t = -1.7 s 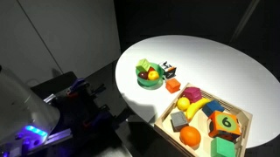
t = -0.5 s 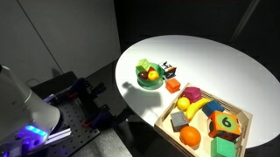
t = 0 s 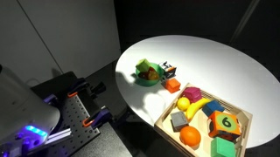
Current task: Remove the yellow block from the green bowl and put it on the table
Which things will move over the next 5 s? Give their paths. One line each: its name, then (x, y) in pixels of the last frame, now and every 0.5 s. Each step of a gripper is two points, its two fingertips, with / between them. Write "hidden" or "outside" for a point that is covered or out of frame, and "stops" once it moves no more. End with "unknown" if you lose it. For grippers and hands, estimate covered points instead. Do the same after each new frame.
gripper: outside outside (155, 3)/outside (162, 17)/(146, 12) (166, 26)/(151, 20) (165, 28)/(150, 22) (163, 42)/(150, 36) (160, 54)/(146, 47) (154, 60)/(139, 54) (151, 65)/(136, 58) (149, 65)/(134, 60)

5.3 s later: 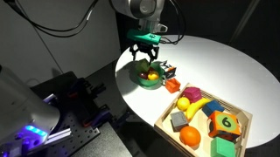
yellow-green block: (143, 66) (143, 66) (145, 67) (145, 65) (142, 61) (139, 58) (135, 55) (132, 52) (136, 56) (140, 60) (141, 63)
gripper: (149, 65)/(135, 60) (148, 66)/(140, 63) (147, 64)/(144, 63) (147, 61)/(145, 61) (145, 58)/(143, 57) (138, 53)/(137, 53) (134, 50)/(133, 49) (133, 48)/(132, 48) (137, 52)/(136, 51) (141, 56)/(140, 56) (146, 58)/(139, 55)

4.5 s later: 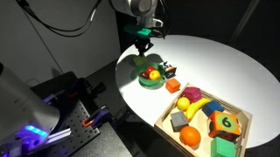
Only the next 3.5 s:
yellow-green block: (140, 61) (141, 63) (142, 65) stops
gripper: (142, 56)/(140, 56) (146, 58)/(139, 55) (150, 54)/(138, 50) (152, 47)/(141, 42) (154, 42)/(141, 37) (154, 42)/(140, 36) (152, 40)/(138, 35) (148, 38)/(133, 33)

